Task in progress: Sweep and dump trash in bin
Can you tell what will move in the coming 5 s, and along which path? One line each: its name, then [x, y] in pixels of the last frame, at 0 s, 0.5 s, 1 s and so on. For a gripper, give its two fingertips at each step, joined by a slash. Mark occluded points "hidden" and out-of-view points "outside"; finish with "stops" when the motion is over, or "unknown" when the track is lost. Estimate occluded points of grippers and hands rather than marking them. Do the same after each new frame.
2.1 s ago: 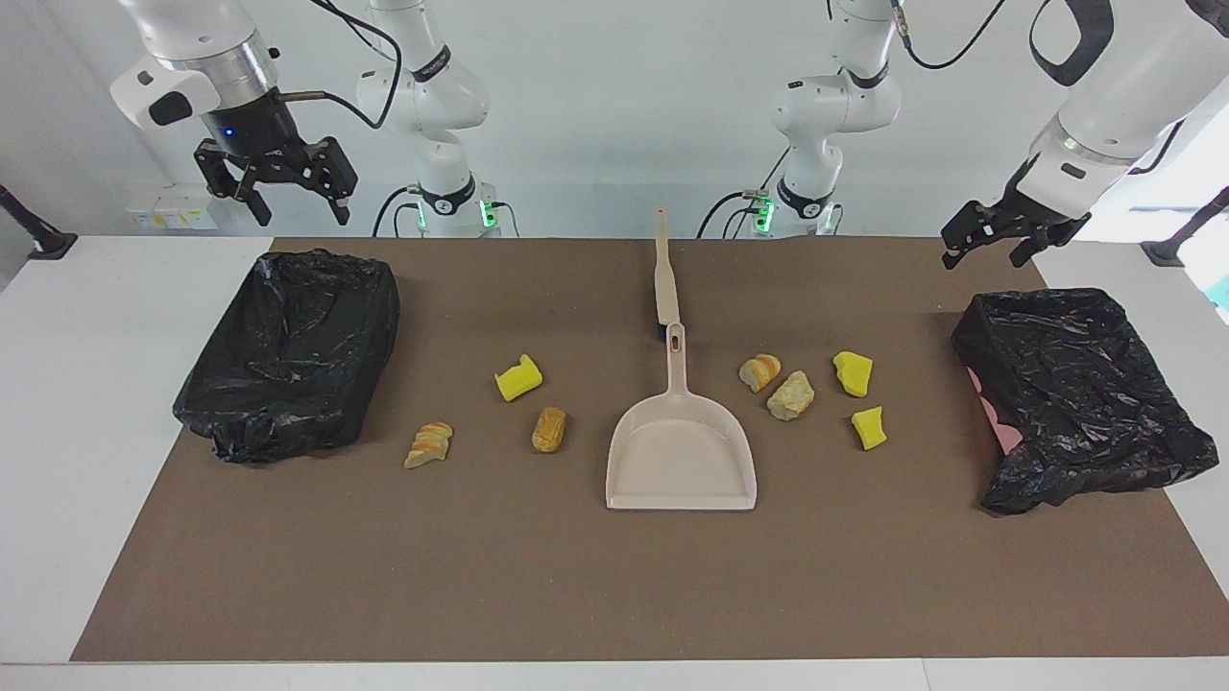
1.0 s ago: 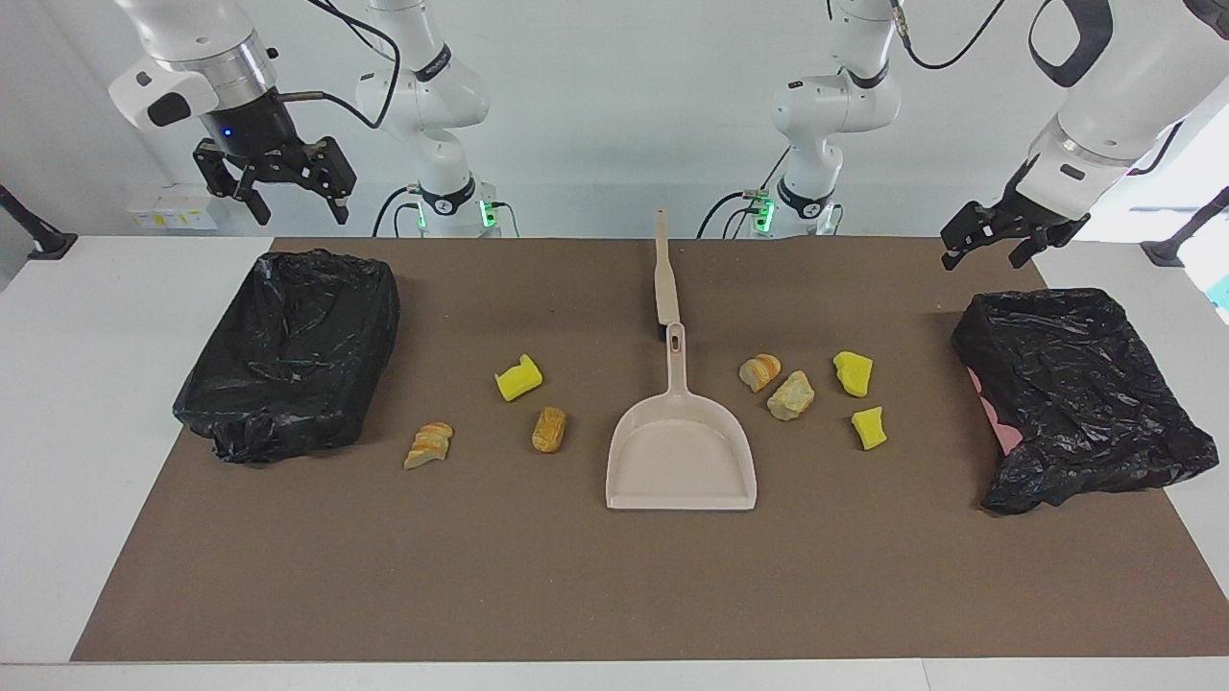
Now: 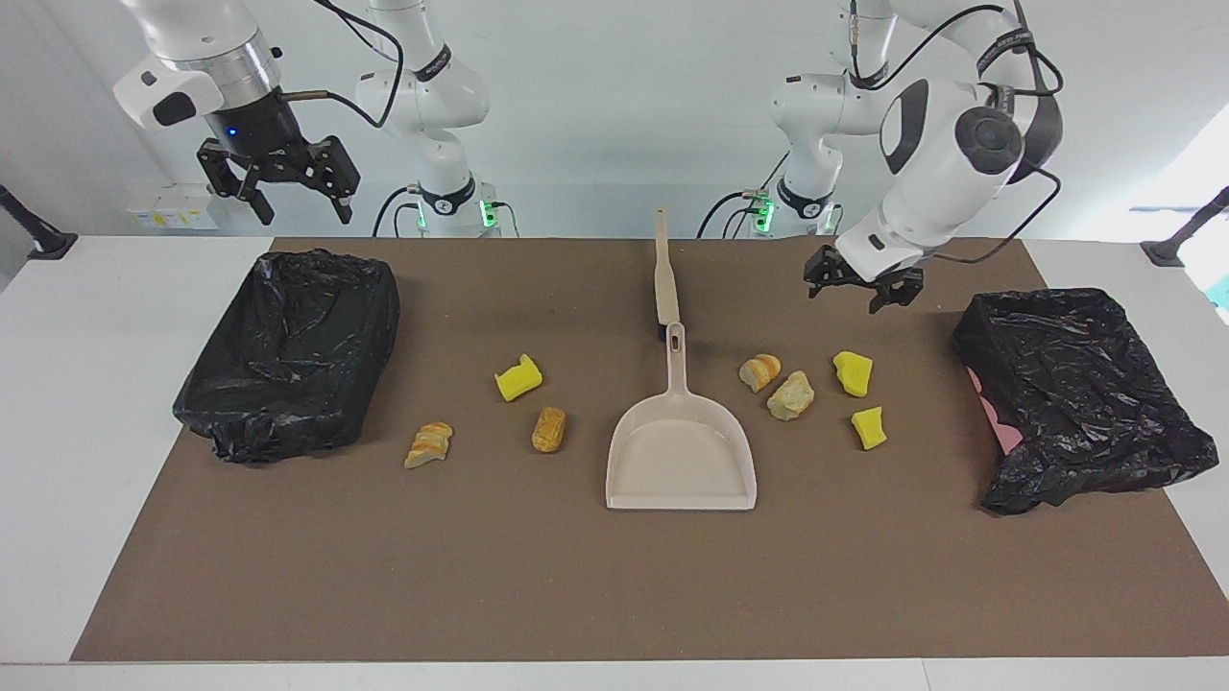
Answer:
beige hand brush with black bristles: [664, 282] [664, 282] [664, 282] [664, 282] [665, 282] [666, 282] [707, 311] [727, 316] [767, 314] [800, 313] [860, 333]
robot's left gripper: [809, 295]/[864, 309] [726, 296]/[774, 315] [656, 271]/[701, 278] [645, 255]/[689, 259] [644, 248]/[681, 250] [659, 255]/[671, 255] [694, 275]/[706, 275] [731, 274]/[744, 276] [776, 270]/[789, 273] [823, 268]/[835, 274] [871, 294]/[885, 298]
robot's right gripper: [272, 219]/[345, 219] [273, 219]/[345, 218] [271, 218]/[343, 217] [300, 239]/[371, 236] [429, 281]/[496, 274] [604, 327]/[662, 313] [653, 348]/[704, 332] [654, 350]/[702, 335] [657, 352]/[693, 342] [664, 353]/[682, 347] [655, 353]/[673, 347]

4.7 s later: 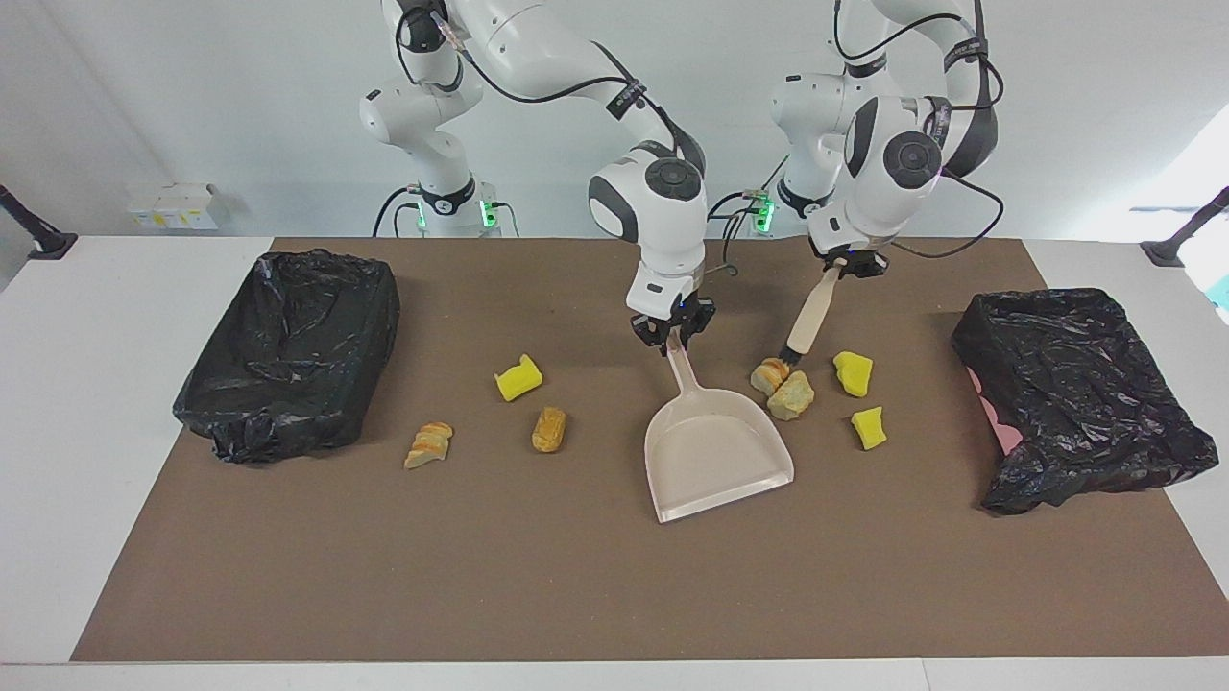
beige dustpan: [710, 443] [681, 444] [672, 428] [679, 414] [686, 411] [692, 418] [695, 420] [683, 409] [677, 407] [670, 403] [666, 397]
beige hand brush with black bristles: [814, 313] [898, 351] [910, 371] [883, 370] [861, 367] [856, 367] [856, 367] [852, 367] [851, 367] [844, 365] [819, 361]
yellow sponge piece: [853, 372] [853, 372] [853, 372] [838, 371] [825, 370] [820, 370] [820, 370] [816, 370] [815, 370] [809, 369] [789, 366]
yellow sponge piece: [868, 428] [868, 428] [868, 428] [861, 428] [850, 427] [845, 426] [845, 426] [841, 428] [841, 428] [836, 427] [819, 426]
robot's left gripper: [841, 275]/[854, 280] [893, 308]/[907, 310] [896, 330]/[909, 330] [866, 328]/[879, 328] [834, 325]/[847, 324] [835, 325]/[848, 324] [830, 326]/[842, 325] [830, 326]/[842, 325] [829, 326]/[842, 325] [822, 325]/[834, 324] [791, 326]/[803, 324]
robot's right gripper: [663, 353]/[681, 348] [618, 354]/[636, 347] [582, 364]/[595, 352] [585, 372]/[592, 358] [590, 378]/[597, 363] [600, 381]/[607, 367] [584, 386]/[589, 370] stops

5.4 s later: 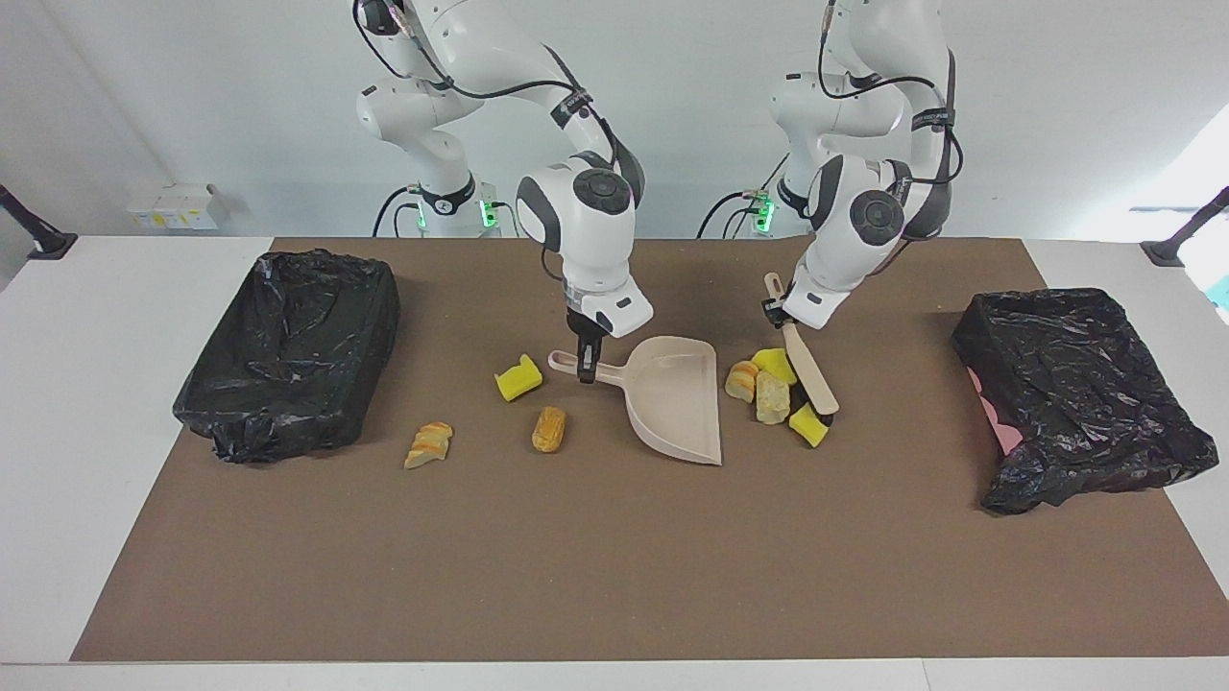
beige dustpan: [668, 395] [668, 395] [666, 397] [663, 399] [649, 400] [629, 401] [546, 379] [405, 338] [290, 301] [243, 287] [241, 294]
beige hand brush with black bristles: [803, 357] [780, 357] [727, 360] [749, 370] [761, 366] [759, 361] [730, 336] [694, 305] [681, 295] stops
yellow sponge piece: [774, 365] [750, 363] [689, 360] [693, 363] [684, 366] [667, 367] [589, 343] [450, 303] [335, 271] [285, 260] [278, 267]
yellow sponge piece: [808, 426] [782, 422] [710, 422] [700, 433] [686, 436] [667, 438] [584, 414] [438, 371] [322, 332] [287, 318] [305, 326]
small orange-striped bread piece: [743, 380] [718, 382] [646, 390] [642, 395] [630, 397] [610, 399] [529, 376] [391, 335] [277, 300] [232, 289] [243, 301]
pale bread chunk: [772, 397] [748, 395] [682, 393] [676, 399] [661, 401] [642, 403] [562, 379] [422, 336] [307, 301] [270, 290] [289, 300]
robot's left gripper: [766, 324]/[778, 322] [703, 318]/[715, 318] [684, 323]/[696, 323] [741, 331]/[754, 330] [740, 326]/[753, 325] [720, 303]/[733, 302] [674, 273]/[686, 271] [660, 268]/[682, 265] [701, 310]/[746, 304] [775, 358]/[823, 356] [857, 347]/[909, 347]
robot's right gripper: [587, 381]/[589, 367] [586, 381]/[588, 367] [585, 381]/[586, 367] [580, 383]/[583, 369] [564, 384]/[567, 370] [481, 366]/[487, 351] [349, 328]/[358, 313] [213, 293]/[222, 279] [137, 264]/[145, 250] [131, 282]/[132, 268] [133, 292]/[129, 277]

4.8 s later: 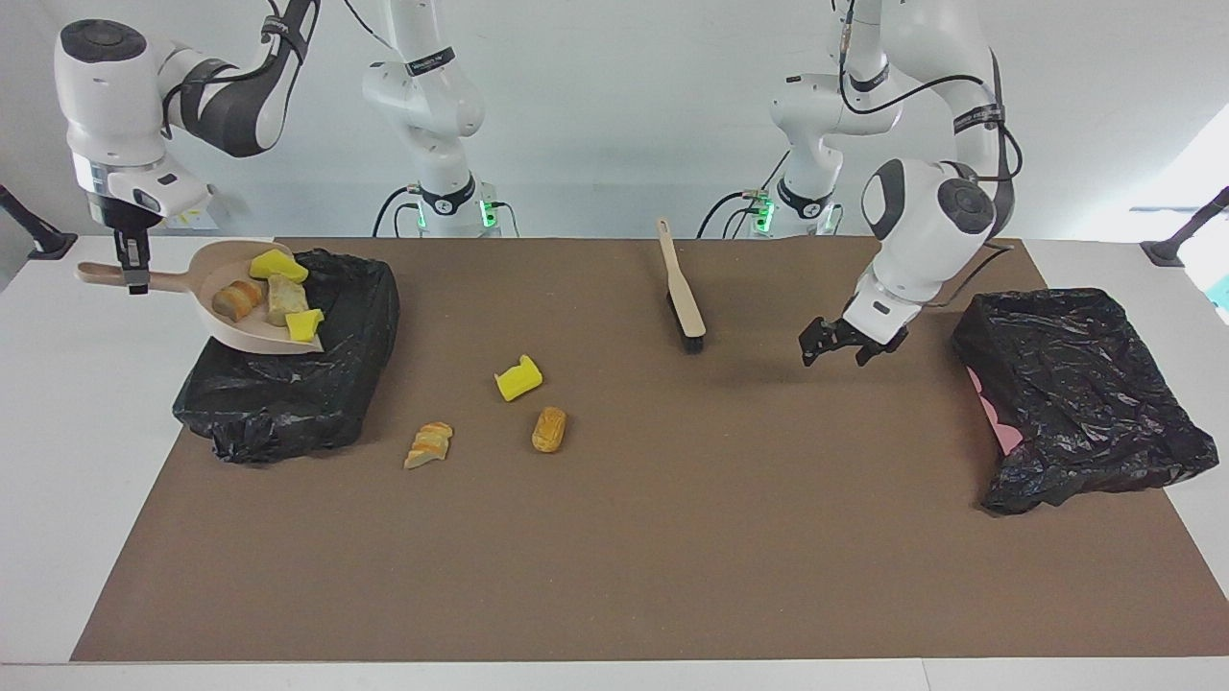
beige dustpan: [242, 294] [240, 295] [238, 270] [235, 263] [248, 265] [352, 310] [439, 375] [584, 448] [670, 482] [707, 482] [713, 482]
yellow sponge piece: [278, 267] [277, 269] [301, 267] [314, 285] [312, 287] stops
yellow sponge piece: [303, 324] [307, 330] [318, 341] [313, 347] [301, 353] stops
small orange-striped bread piece: [236, 299] [256, 305] [342, 305] [342, 305] [342, 305] hidden [342, 305] stops
pale bread chunk: [286, 299] [293, 301] [314, 314] [316, 318] stops
robot's left gripper: [828, 358]/[878, 358] [887, 317]/[947, 317] [902, 276]/[965, 277] [904, 261]/[968, 262] [906, 256]/[970, 257] [906, 256]/[970, 258] [906, 256]/[969, 257] [905, 256]/[968, 257] [903, 257]/[967, 258] [898, 267]/[960, 268] [890, 289]/[952, 290]
robot's right gripper: [140, 293]/[137, 279] [126, 285]/[123, 269] [155, 231]/[157, 214] [136, 211]/[138, 194] [169, 208]/[176, 194] [293, 249]/[308, 239] [443, 321]/[464, 317] [594, 365]/[614, 365] [672, 392]/[691, 392] [691, 391]/[709, 390] [667, 392]/[715, 390]

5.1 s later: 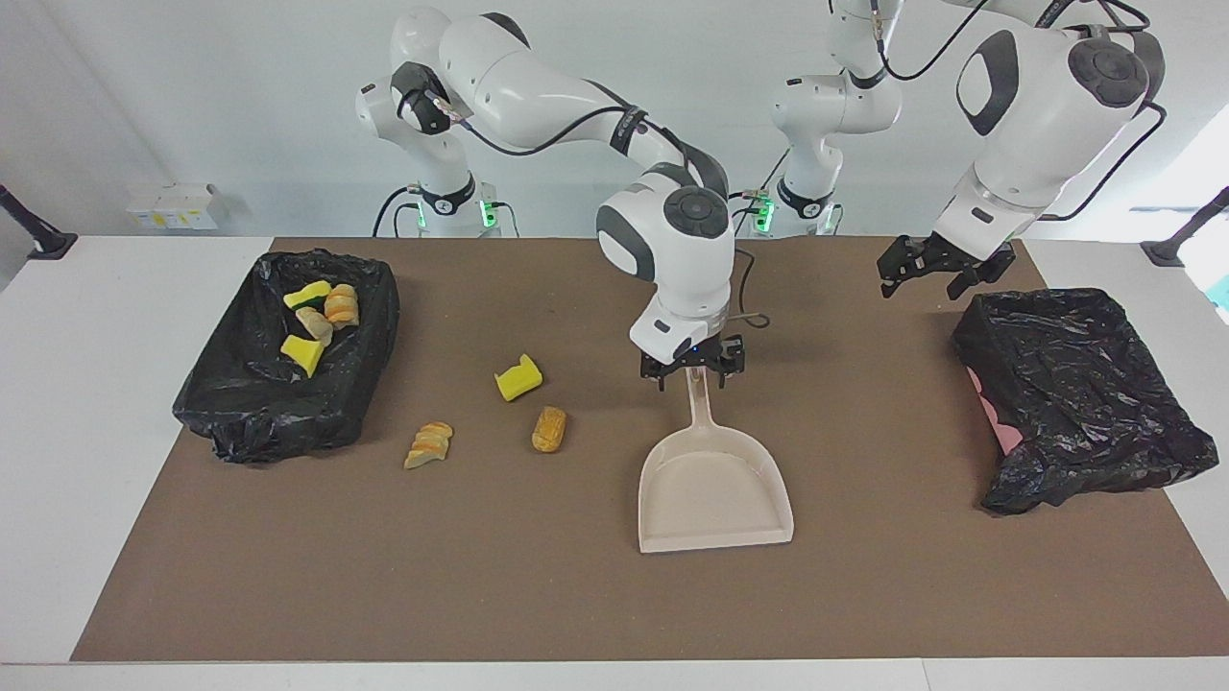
beige dustpan: [712, 482] [712, 482] [712, 482] [712, 482] [712, 482] [720, 484] [739, 489] [789, 499] [796, 501] [795, 504] [786, 497]
beige hand brush with black bristles: hidden [680, 294] [680, 294] [680, 294] [680, 294] [680, 294] [680, 294] [689, 292] [676, 285] [625, 276] [556, 302]
robot's left gripper: [890, 292]/[951, 293] [869, 330]/[928, 331] [777, 364]/[833, 364] [707, 377]/[761, 379] [669, 392]/[721, 392] [681, 401]/[707, 401] [707, 404]/[725, 403] [768, 406]/[787, 407] [812, 406]/[832, 413] [818, 412]/[837, 420] [837, 411]/[852, 425]
robot's right gripper: [665, 387]/[716, 385] [638, 278]/[696, 275] [620, 231]/[672, 226] [614, 234]/[659, 224] [642, 248]/[680, 237] [650, 251]/[683, 240] [651, 252]/[678, 244] [661, 250]/[673, 246] [655, 245]/[667, 242] [584, 228]/[598, 228] [501, 275]/[516, 278]

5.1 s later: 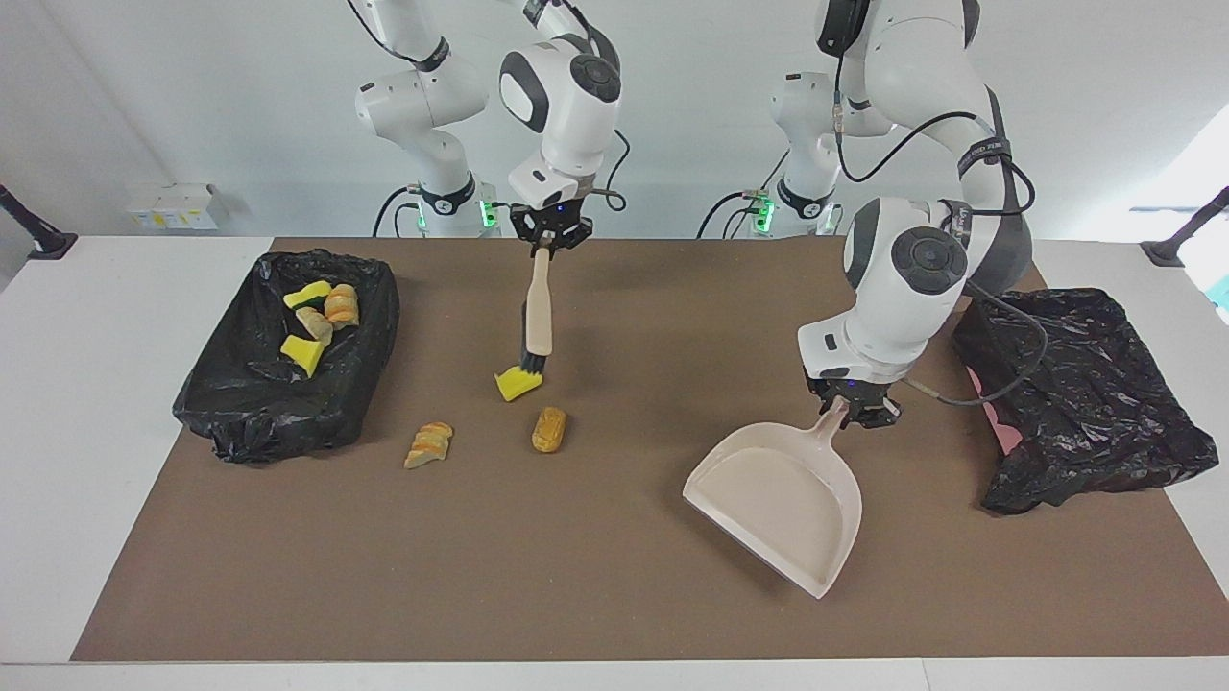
beige dustpan: [783, 495] [758, 453] [709, 396] [690, 378] [675, 370] [672, 372] [677, 372] [681, 372] [679, 376] [696, 385] [741, 390]
beige hand brush with black bristles: [538, 311] [436, 376] [434, 399] [508, 387] [615, 348] [626, 328] [616, 386] [615, 427] [639, 388] [638, 349] [607, 292]
yellow sponge piece: [519, 378] [519, 378] [519, 378] [555, 369] [657, 343] [666, 342] [668, 344] [670, 346] [670, 349] [687, 354] [734, 355]
croissant piece: [428, 445] [428, 445] [452, 440] [531, 419] [654, 385] [664, 388] [670, 389] [676, 390] [680, 392] [704, 393] [745, 395]
golden brown bread roll: [549, 428] [549, 428] [549, 428] [572, 430] [633, 433] [628, 432] [633, 434] [638, 436] hidden [717, 408] [768, 418]
robot's left gripper: [837, 410]/[852, 425] [819, 383]/[827, 399] [777, 360]/[782, 375] [751, 335]/[757, 349] [742, 333]/[749, 346] [740, 339]/[747, 351] [749, 331]/[757, 343] [744, 330]/[753, 342] [746, 342]/[755, 354] [765, 352]/[774, 364] [838, 349]/[847, 364]
robot's right gripper: [478, 291]/[492, 295] [424, 323]/[439, 327] [439, 343]/[453, 345] [539, 321]/[553, 320] [607, 300]/[620, 296] [574, 284]/[588, 280] [539, 374]/[553, 368] [578, 373]/[590, 366] [605, 321]/[618, 316] [582, 268]/[596, 265] [591, 231]/[605, 231]

